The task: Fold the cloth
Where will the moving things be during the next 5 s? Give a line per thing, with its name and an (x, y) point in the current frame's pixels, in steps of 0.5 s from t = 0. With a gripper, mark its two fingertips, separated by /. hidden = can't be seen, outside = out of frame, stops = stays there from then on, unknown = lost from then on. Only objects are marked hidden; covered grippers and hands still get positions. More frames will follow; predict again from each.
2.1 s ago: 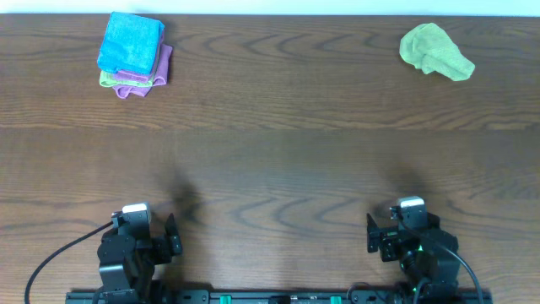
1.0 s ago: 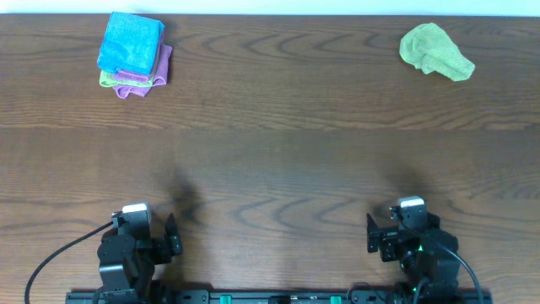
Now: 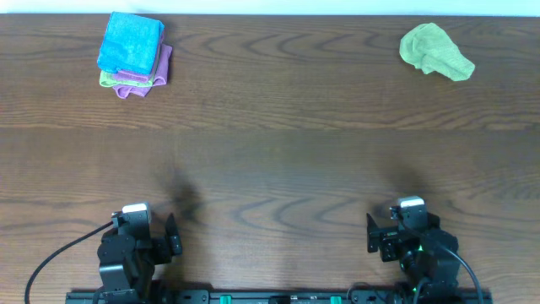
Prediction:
light green cloth: (435, 51) (435, 51) (435, 51) (435, 51) (435, 51) (435, 51) (435, 51) (435, 51) (430, 51) (389, 78) (294, 118)
robot's right gripper: (368, 216)/(411, 209) (368, 216)/(411, 209) (381, 195)/(427, 195) (398, 125)/(447, 131) (409, 58)/(456, 67) (410, 51)/(449, 60) (425, 50)/(456, 61) (425, 63)/(452, 75) (432, 66)/(432, 66) (400, 71)/(400, 71) (299, 128)/(299, 128)

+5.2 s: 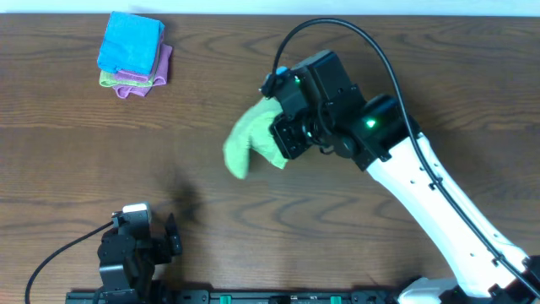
light green cloth: (256, 133) (267, 121) (267, 121) (267, 121) (267, 121) (267, 121) (267, 121) (267, 121) (267, 123) (277, 130) (320, 149)
robot's left gripper: (130, 220)/(172, 215) (130, 220)/(172, 215) (130, 220)/(172, 215) (130, 220)/(172, 215) (130, 220)/(172, 215) (130, 220)/(172, 215) (130, 220)/(172, 215) (130, 220)/(172, 215) (130, 220)/(172, 216) (145, 195)/(182, 191) (183, 186)/(199, 178)
robot's right gripper: (269, 129)/(269, 129) (297, 98)/(332, 96) (289, 140)/(321, 141) (279, 148)/(306, 150) (275, 148)/(296, 149) (276, 149)/(288, 149) (286, 148)/(305, 145) (287, 141)/(295, 140) (285, 141)/(291, 140) (298, 145)/(298, 145) (349, 140)/(349, 140)

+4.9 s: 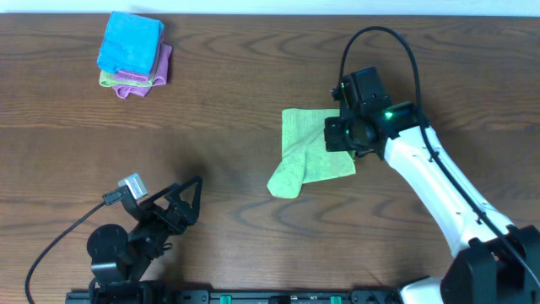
light green cloth: (312, 149) (354, 152) (354, 152) (354, 152) (350, 150) (330, 143) (312, 136) (297, 130) stops
robot's left gripper: (179, 184)/(200, 179) (196, 190)/(201, 170) (205, 176)/(209, 158) (211, 174)/(216, 161) (214, 175)/(218, 164) (213, 175)/(218, 164) (210, 172)/(215, 161) (209, 172)/(213, 158) (229, 196)/(235, 171) (240, 205)/(252, 178) (246, 193)/(261, 167)
robot's right gripper: (335, 137)/(335, 137) (370, 135)/(396, 141) (327, 155)/(352, 153) (297, 141)/(319, 134) (300, 127)/(319, 122) (307, 121)/(307, 121) (254, 82)/(260, 79) (249, 98)/(287, 89) (328, 105)/(362, 110) (328, 118)/(362, 123) (329, 121)/(363, 126)

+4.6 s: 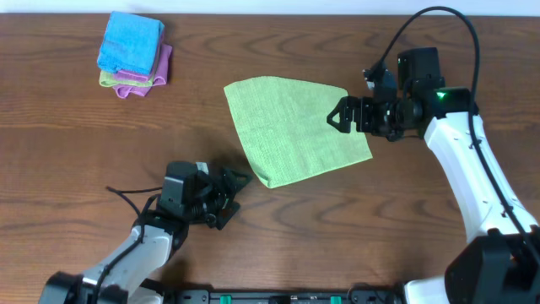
light green cloth: (294, 129) (294, 129) (294, 129) (294, 129) (287, 131) (285, 132) (285, 132) (283, 133) (306, 85) (292, 46) (282, 77)
robot's left gripper: (240, 203)/(252, 177) (249, 190)/(264, 165) (264, 178)/(279, 156) (266, 176)/(266, 175) (246, 175)/(246, 175) (247, 177)/(247, 176) (247, 178)/(248, 177) (243, 172)/(243, 171) (235, 72)/(235, 72) (231, 23)/(231, 23) (233, 81)/(234, 81)
robot's right gripper: (328, 119)/(362, 124) (329, 121)/(363, 127) (329, 124)/(363, 130) (333, 129)/(368, 133) (332, 164)/(366, 171) (331, 164)/(362, 172) (327, 153)/(347, 159) (330, 164)/(330, 164) (335, 61)/(335, 61) (334, 13)/(334, 13) (332, 71)/(332, 71)

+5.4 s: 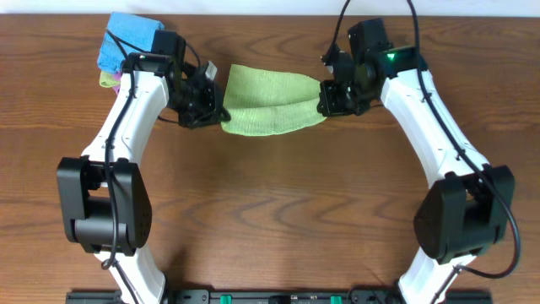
light green cloth: (273, 101) (272, 125) (272, 127) (273, 121) (275, 115) (278, 111) stops
robot's left gripper: (228, 120)/(229, 120) (225, 163)/(226, 163) (225, 174)/(225, 174) (224, 131)/(225, 130) (221, 101)/(221, 100) (222, 102)/(223, 101) (222, 100)/(223, 100) (209, 102)/(229, 92) (224, 83)/(225, 82) (240, 106)/(241, 106) (239, 106)/(240, 105)
robot's right gripper: (318, 112)/(318, 112) (312, 158)/(312, 158) (321, 177)/(321, 177) (321, 128)/(321, 128) (320, 103)/(320, 103) (318, 100)/(318, 100) (319, 95)/(319, 95) (308, 98)/(340, 95) (319, 93)/(358, 98) (329, 105)/(359, 120) (325, 109)/(351, 126)

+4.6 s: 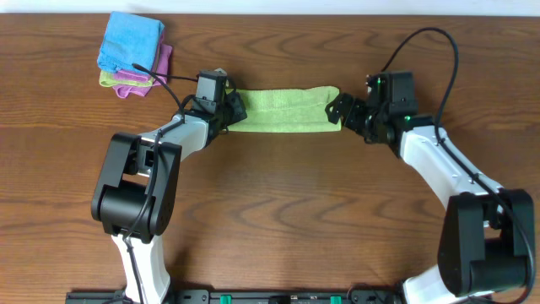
light green cloth: (278, 111) (278, 111) (278, 110) (276, 110) (272, 105) (263, 98) (255, 101) (249, 101) (244, 103) (241, 103) (239, 103)
robot's left gripper: (239, 106)/(240, 106) (239, 106)/(240, 105) (239, 106)/(240, 106) (239, 106)/(240, 106) (236, 106)/(237, 105) (235, 104)/(236, 104) (236, 95)/(236, 95) (223, 88)/(224, 87) (195, 71)/(196, 70) (195, 72)/(195, 71) (188, 69)/(189, 69)
robot's right gripper: (327, 108)/(357, 123) (323, 108)/(348, 126) (314, 95)/(332, 112) (316, 108)/(316, 109) (313, 88)/(313, 88) (287, 77)/(287, 77) (265, 83)/(265, 83) (253, 83)/(253, 83) (244, 91)/(244, 91) (228, 92)/(239, 90) (213, 96)/(229, 93)

